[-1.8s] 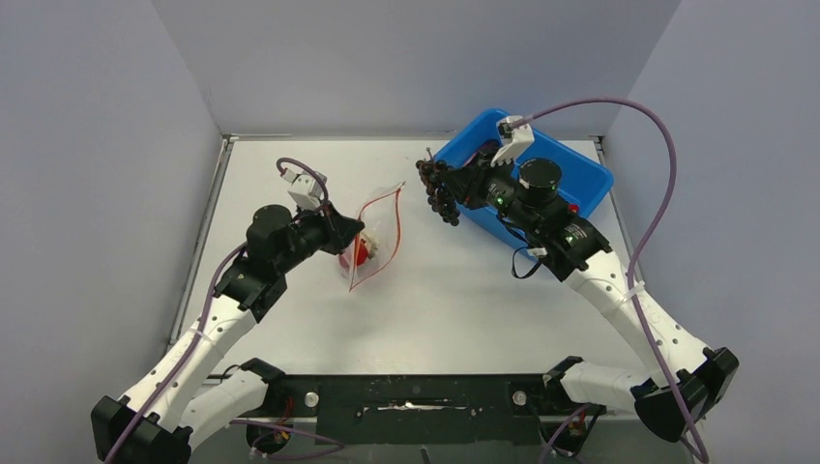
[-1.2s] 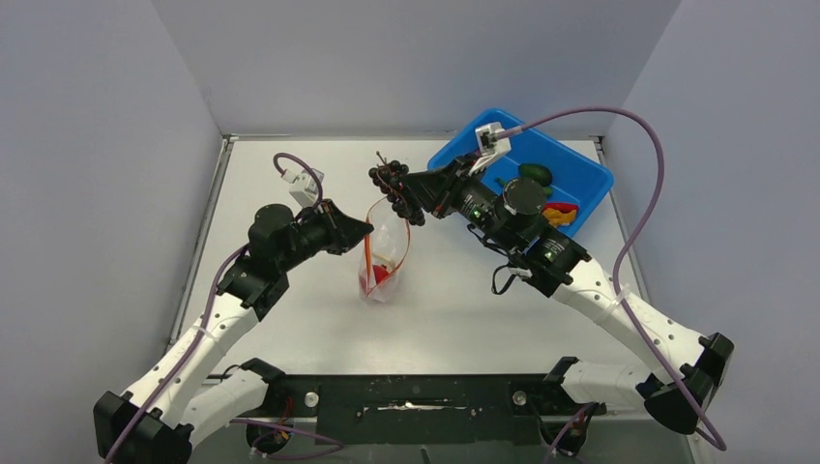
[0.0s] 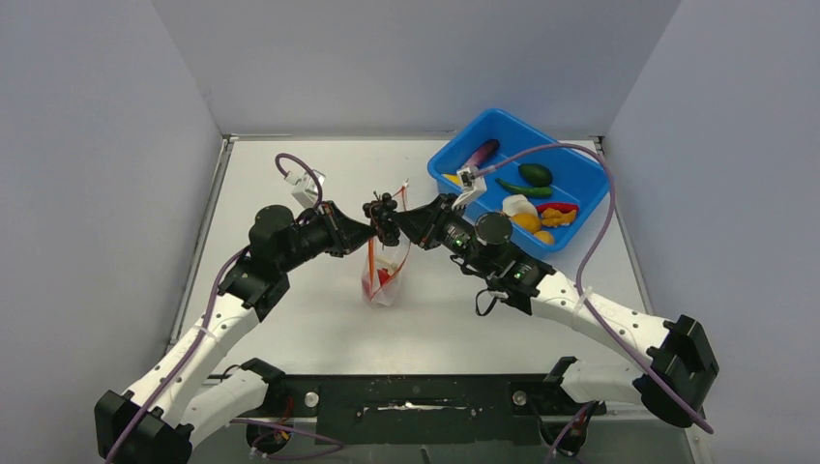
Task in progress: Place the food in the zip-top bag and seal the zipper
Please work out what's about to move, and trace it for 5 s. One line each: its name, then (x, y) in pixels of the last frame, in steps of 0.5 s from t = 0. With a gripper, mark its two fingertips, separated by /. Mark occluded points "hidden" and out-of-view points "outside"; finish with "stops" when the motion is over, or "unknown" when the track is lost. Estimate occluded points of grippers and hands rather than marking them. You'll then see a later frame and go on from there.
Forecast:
clear zip-top bag with orange zipper: (386, 251) (388, 251) (381, 259) (376, 266) stops
dark grape bunch: (383, 218) (393, 251) (385, 255) (383, 258) (381, 260) stops
red round fruit: (378, 279) (375, 281) (369, 293) (365, 299) stops
robot's left gripper: (376, 229)/(376, 229) (376, 229)/(376, 229) (374, 231)/(374, 231) (370, 241)/(370, 241) (371, 252)/(371, 252) stops
robot's right gripper: (393, 217)/(394, 217) (398, 224)/(408, 222) (415, 211)/(434, 205) (477, 183)/(501, 179) (525, 175)/(555, 177) (529, 178)/(559, 181) (522, 180)/(554, 179) (517, 178)/(547, 170) (516, 177)/(539, 170) (515, 176)/(533, 171) (514, 173)/(532, 169)

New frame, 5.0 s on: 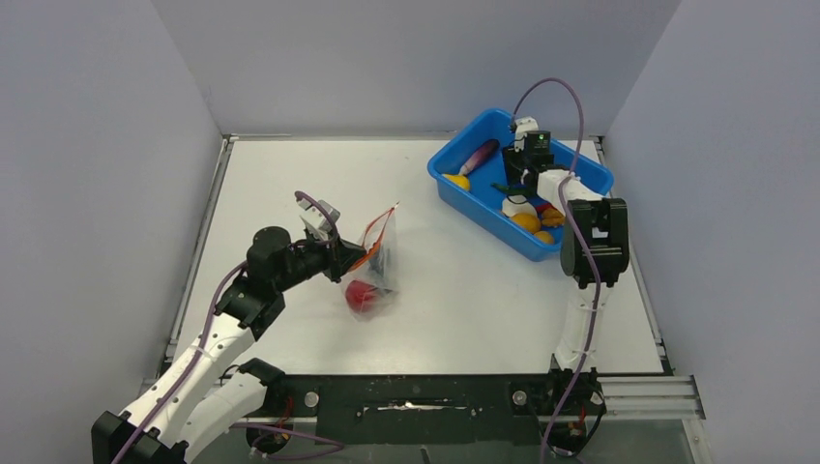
clear zip-top bag with orange zipper: (372, 268) (354, 241) (357, 246) (361, 250) (372, 254) (372, 257) stops
dark grape bunch: (375, 259) (365, 241) (360, 241) (360, 248) (358, 258) (360, 258) (363, 259) (365, 262) (367, 263) (370, 261) (373, 258)
red round fruit: (360, 295) (341, 278) (333, 273) (334, 273) (338, 275) (344, 279) (350, 283) (355, 287) stops
dark green avocado: hidden (528, 151) (522, 165) (471, 193) (434, 219) (415, 231) (397, 243) (396, 242) (394, 259) stops
robot's left gripper: (365, 249)/(365, 249) (341, 200)/(341, 200) (356, 217)/(356, 217) (366, 223)/(366, 223) (377, 226)/(377, 226) (380, 226)/(380, 226) (385, 233)/(385, 233) (386, 233)/(386, 233) (386, 232)/(386, 232) (379, 233)/(379, 233) (375, 237)/(375, 237)
robot's right gripper: (514, 173)/(532, 169) (524, 159)/(544, 157) (513, 178)/(535, 178) (465, 205)/(483, 204) (422, 242)/(437, 240) (396, 270)/(412, 269) (389, 259)/(407, 259) (388, 251)/(407, 252) (386, 251)/(409, 253) (399, 242)/(424, 240) (452, 201)/(481, 198)

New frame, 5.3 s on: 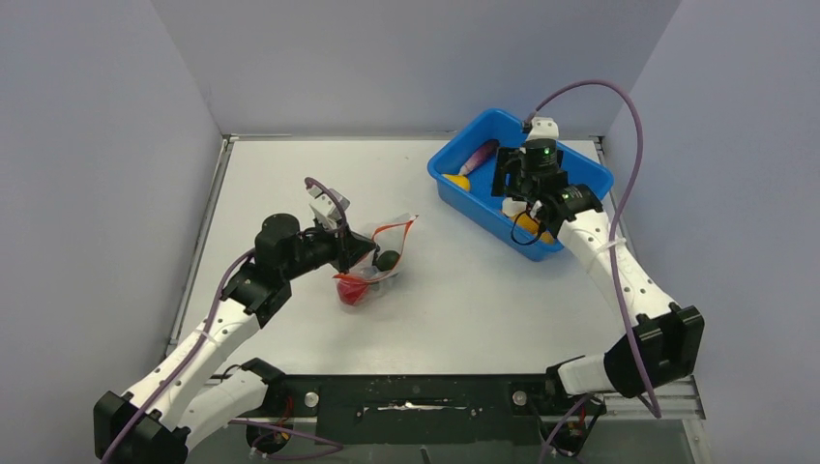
long green chili pepper: (521, 191) (521, 191) (521, 191) (521, 191) (521, 191) (520, 191) (517, 192) (521, 180) (530, 176) (543, 176) (518, 186)
robot's right gripper: (501, 182)/(531, 184) (523, 182)/(547, 195) (528, 173)/(547, 190) (531, 172)/(547, 190) (531, 177)/(545, 195) (531, 184)/(539, 195) (527, 182)/(534, 189) (535, 167)/(541, 172) (547, 159)/(554, 165) (564, 153)/(572, 158) (527, 167)/(536, 170)

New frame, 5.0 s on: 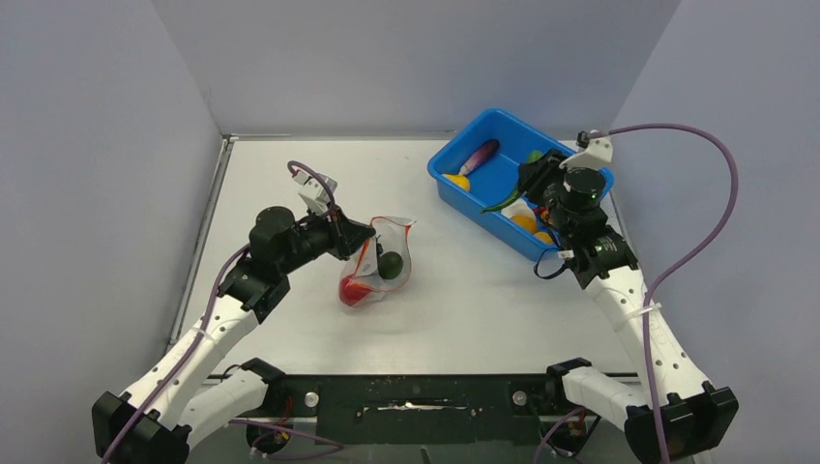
long green chili pepper: (516, 187) (468, 204) (420, 221) (397, 228) (395, 240) (392, 251) stops
robot's left gripper: (374, 229)/(374, 229) (376, 230)/(376, 230) (376, 231)/(376, 231) (376, 232)/(376, 232) (375, 234)/(375, 234) (372, 234)/(372, 234) (369, 235)/(369, 235) (368, 235)/(368, 235) (368, 234)/(368, 234) (354, 207)/(354, 207) (355, 223)/(355, 223)
robot's right gripper: (523, 168)/(532, 171) (460, 189)/(469, 188) (410, 205)/(419, 202) (390, 214)/(399, 209) (381, 229)/(395, 220) (389, 235)/(407, 225) (407, 214)/(422, 211) (396, 245)/(408, 244) (398, 251)/(404, 250) (395, 222)/(395, 222) (395, 224)/(395, 224)

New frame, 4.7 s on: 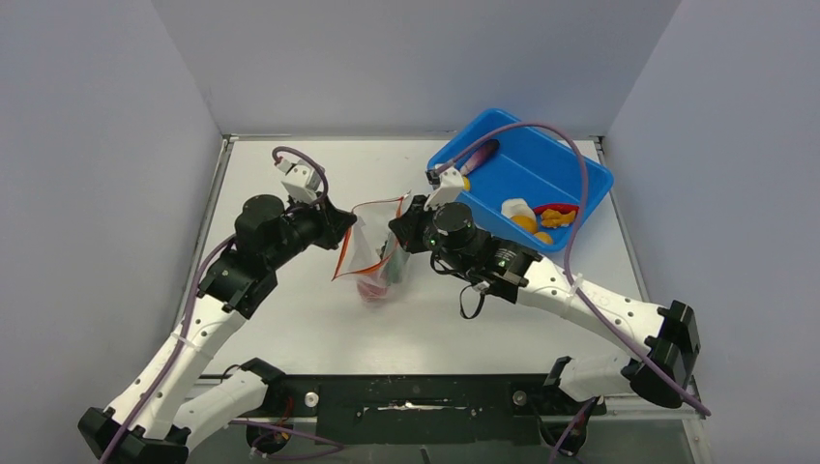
dark green avocado: (392, 267) (386, 254) stops
purple eggplant: (479, 156) (479, 156) hidden (479, 156) (479, 156) (479, 156) (479, 156) (479, 156) (479, 156) (484, 159) (497, 163)
yellow pear: (457, 182) (457, 182) hidden (457, 182) (457, 182) (457, 182) (457, 182) (457, 182) (457, 182) (462, 185) (473, 191)
robot's left gripper: (355, 216)/(355, 216) (358, 231)/(358, 231) (364, 240)/(364, 240) (369, 247)/(369, 247) stops
robot's right gripper: (393, 224)/(393, 224) (397, 220)/(400, 220) (414, 198)/(435, 198) (470, 152)/(496, 160) (487, 156)/(507, 167) (489, 148)/(503, 159) (482, 147)/(495, 160) (477, 147)/(488, 160) (478, 150)/(485, 157) (482, 153)/(488, 160) (500, 157)/(507, 164)

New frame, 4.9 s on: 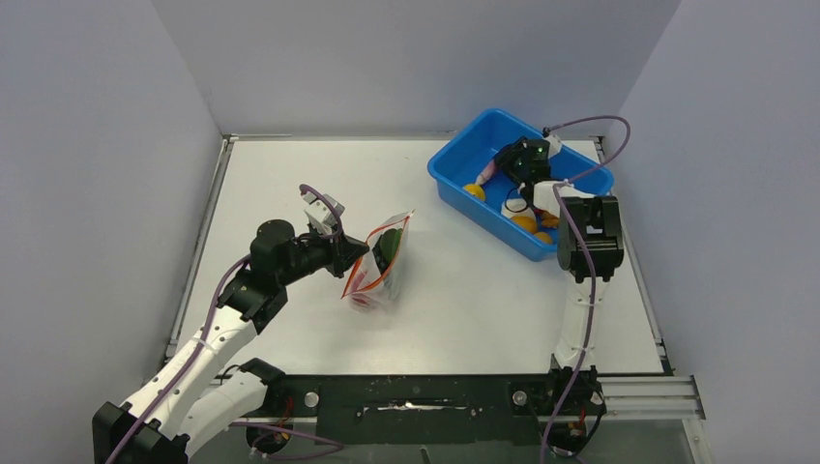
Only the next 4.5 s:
purple eggplant: (495, 164) (509, 156) (519, 148) (501, 157) (453, 179) (417, 202) (399, 220) (392, 239) (389, 248) (384, 255)
yellow pear: (474, 192) (469, 183) (464, 178) (464, 178) hidden (464, 178) stops
robot's left gripper: (368, 246)/(368, 246) (368, 246)/(368, 246) (368, 246)/(368, 246) (368, 240)/(368, 240) (371, 232)/(371, 232) stops
robot's right gripper: (497, 157)/(504, 164) (510, 148)/(519, 154) (520, 140)/(529, 145) (499, 149)/(510, 152) (448, 177)/(459, 176) (411, 199)/(423, 197) (396, 216)/(409, 214) (385, 240)/(399, 237) (382, 245)/(401, 243) (385, 234)/(411, 230)

